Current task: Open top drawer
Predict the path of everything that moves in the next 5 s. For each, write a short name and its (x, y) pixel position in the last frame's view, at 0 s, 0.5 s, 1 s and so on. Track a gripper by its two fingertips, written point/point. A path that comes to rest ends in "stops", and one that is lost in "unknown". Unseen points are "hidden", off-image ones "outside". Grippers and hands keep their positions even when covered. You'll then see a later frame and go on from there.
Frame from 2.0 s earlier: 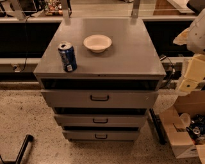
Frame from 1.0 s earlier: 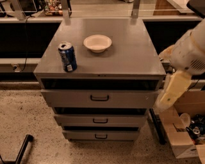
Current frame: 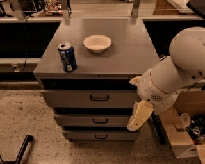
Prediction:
grey top drawer with black handle: (100, 95) (100, 95) (100, 95) (100, 95) (100, 95) (100, 95) (100, 95) (100, 95) (100, 95) (100, 97) (99, 100)
robot gripper with yellow fingers: (130, 82)/(129, 129) (133, 87)/(134, 134) (132, 90)/(134, 137) (130, 91)/(133, 138) (127, 93)/(132, 139) (126, 93)/(131, 137) (129, 86)/(132, 129) (127, 87)/(130, 125) (126, 88)/(128, 122) (125, 91)/(126, 120) (125, 98)/(126, 123)

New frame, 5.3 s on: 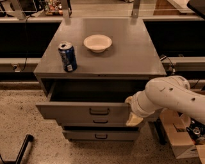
grey top drawer with black handle: (99, 102) (99, 108) (99, 110) (99, 110) (99, 110) (99, 110) (99, 110) (99, 110) (99, 111) (99, 114) (98, 118)
robot gripper with yellow fingers: (125, 102)/(127, 125) (123, 103)/(126, 135) (121, 100)/(126, 135) (119, 95)/(127, 130) (118, 90)/(128, 124) (122, 96)/(125, 109) (123, 105)/(124, 109) (123, 115)/(124, 117) (124, 119)/(126, 121) (123, 125)/(125, 128) (122, 132)/(124, 135)

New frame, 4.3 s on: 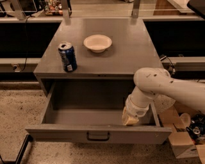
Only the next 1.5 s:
grey top drawer with black handle: (99, 113) (98, 117) stops
robot gripper with yellow fingers: (123, 123)/(125, 125) (122, 129)/(124, 132) (121, 128)/(123, 131) (120, 125)/(122, 127)

